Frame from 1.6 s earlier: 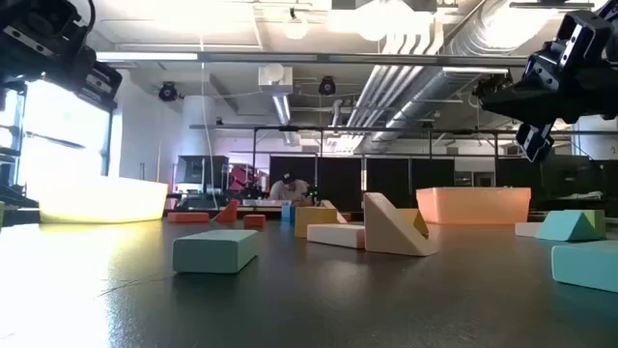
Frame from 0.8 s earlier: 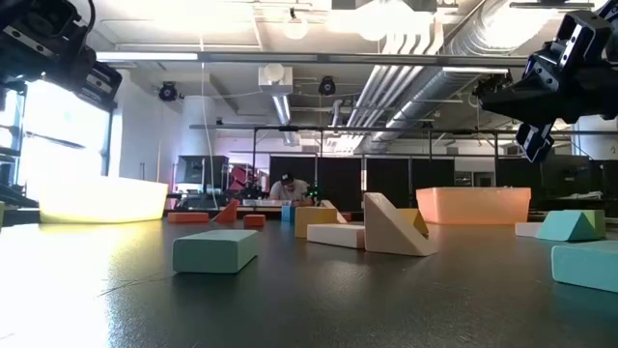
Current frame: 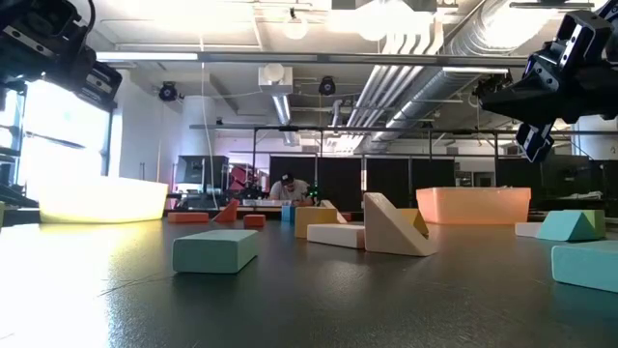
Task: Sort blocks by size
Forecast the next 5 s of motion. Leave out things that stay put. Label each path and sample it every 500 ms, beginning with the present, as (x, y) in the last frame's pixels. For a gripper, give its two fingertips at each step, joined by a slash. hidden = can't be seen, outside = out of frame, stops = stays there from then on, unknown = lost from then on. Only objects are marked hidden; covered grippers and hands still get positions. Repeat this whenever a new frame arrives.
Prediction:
red rectangular block: (187, 217) (187, 217) (187, 217) (187, 217) (187, 217) (187, 217) (187, 217) (187, 217) (186, 217) (162, 182) (130, 150)
left gripper: (108, 97)/(112, 102) (111, 75)/(115, 80) (113, 53)/(117, 58) (116, 37)/(122, 43) (181, 3)/(188, 20) (196, 112)/(207, 107) (187, 177)/(205, 179) (188, 201)/(206, 205) (191, 215)/(208, 218) (172, 180)/(185, 185) (140, 157)/(153, 162)

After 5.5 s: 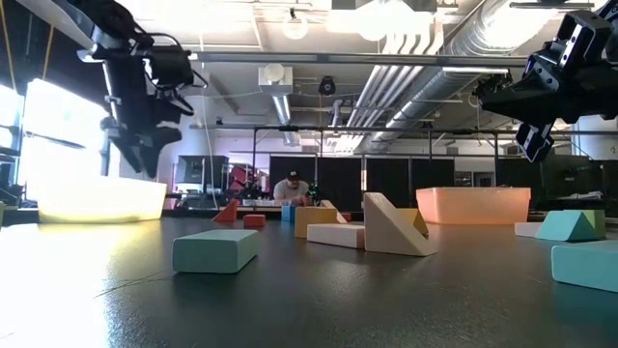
beige triangular block: (331, 213) (331, 213) (331, 213) (331, 213) (331, 213) (331, 213) (334, 213) (335, 214) (336, 214) (337, 214) (355, 197)
left gripper: (138, 172)/(153, 178) (189, 142)/(201, 139) (252, 70)/(252, 82) (242, 87)/(243, 99) (240, 95)/(240, 107) (236, 102)/(237, 115) (233, 102)/(236, 117) (232, 100)/(236, 115) (233, 100)/(236, 114) (234, 100)/(236, 114) (232, 105)/(233, 118)
right gripper: (481, 99)/(482, 106) (481, 99)/(482, 106) (471, 74)/(473, 79) (432, 66)/(434, 70) (364, 101)/(368, 103) (337, 169)/(329, 169) (339, 206)/(321, 205) (342, 209)/(326, 208) (343, 210)/(329, 209) (344, 211)/(332, 210) (358, 198)/(349, 197)

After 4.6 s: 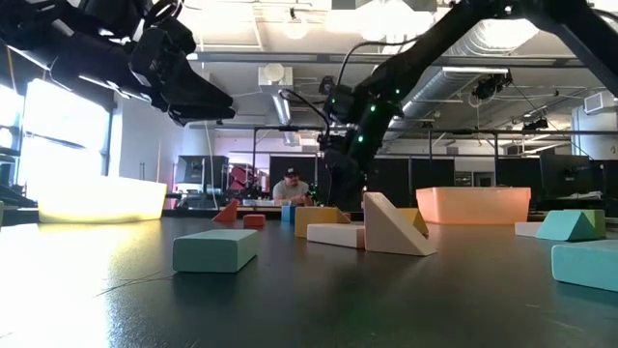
beige triangular block: (337, 214) (359, 193) (389, 173) (436, 158) hidden hidden hidden hidden hidden hidden hidden
light green block: (585, 223) (585, 223) (585, 223) (585, 223) (585, 223) (564, 222) (543, 221) (522, 220) (521, 220) (518, 218) hidden
left gripper: (234, 100)/(236, 114) (231, 106)/(233, 119) (228, 110)/(231, 123) (226, 107)/(230, 121) (224, 104)/(228, 119) (227, 100)/(231, 112) (230, 95)/(234, 105) (234, 90)/(238, 98) (233, 89)/(237, 98) (232, 91)/(235, 102) (231, 93)/(235, 105)
right gripper: (344, 211)/(333, 210) (361, 195)/(352, 194) (387, 178)/(383, 177) (438, 164)/(443, 159) (457, 161)/(444, 162) (499, 180)/(485, 179) (540, 198)/(525, 195) (582, 217)/(566, 212) (535, 214)/(517, 217) (513, 223)/(508, 221) outside

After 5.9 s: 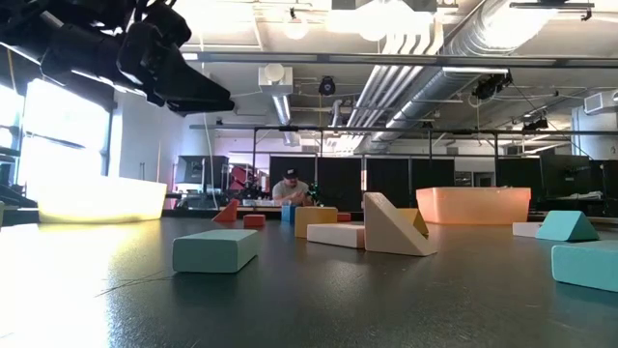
teal rectangular block: (601, 266) (601, 266) (601, 266) (601, 266) (601, 266) (601, 266) (601, 266) (601, 266) (599, 267) (589, 273) (515, 255)
left gripper: (230, 93)/(235, 105) (231, 90)/(235, 103) (233, 87)/(236, 101) (234, 85)/(237, 99) (235, 83)/(238, 97) (235, 82)/(238, 97) (235, 80)/(239, 95) (237, 67)/(240, 84) (239, 40)/(244, 61) (239, 23)/(245, 45) (240, 24)/(245, 46)
right gripper: outside outside outside (608, 200)/(541, 206) (579, 211)/(532, 209) (588, 221)/(544, 209) (578, 202)/(542, 187) (505, 127)/(482, 132) (534, 111)/(472, 150) (594, 248)/(498, 248) (529, 173)/(469, 185)

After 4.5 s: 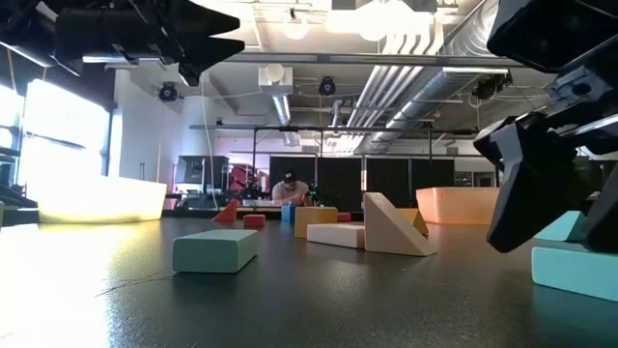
teal rectangular block: (589, 273) (515, 255) (499, 252) (441, 190) (341, 98) (327, 91) (288, 106) (194, 137) (144, 158) hidden hidden
left gripper: (239, 23)/(245, 45) (240, 24)/(245, 46) (240, 25)/(245, 47) (243, 27)/(241, 49) (285, 38)/(270, 68) (326, 67)/(323, 101) (289, 97)/(297, 118) (203, 142)/(209, 148) (145, 163)/(165, 148) (164, 167)/(184, 149) (199, 154)/(205, 152)
right gripper: (594, 248)/(498, 248) (529, 173)/(469, 185) (521, 268)/(470, 244) (435, 198)/(423, 188) (328, 92)/(350, 104) (311, 82)/(346, 106) (308, 84)/(334, 112) (302, 80)/(315, 113) (302, 75)/(316, 107) stops

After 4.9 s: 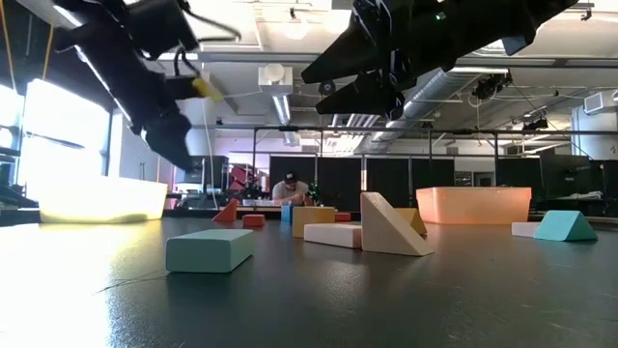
left gripper: (187, 171)/(193, 166) (248, 85)/(252, 95) (257, 79)/(254, 90) (260, 82)/(257, 92) (263, 85)/(259, 94) (255, 85)/(252, 92) (223, 75)/(234, 84) (199, 82)/(221, 94) (202, 118)/(210, 122) (195, 133)/(202, 134) (188, 149)/(195, 145)
right gripper: (302, 76)/(316, 107) (302, 76)/(316, 107) (300, 93)/(318, 109) (304, 102)/(320, 115) (307, 111)/(323, 121) (312, 99)/(326, 117) (319, 75)/(333, 106) (323, 98)/(335, 123) (314, 138)/(324, 152) (294, 159)/(312, 168) (274, 181)/(300, 184)

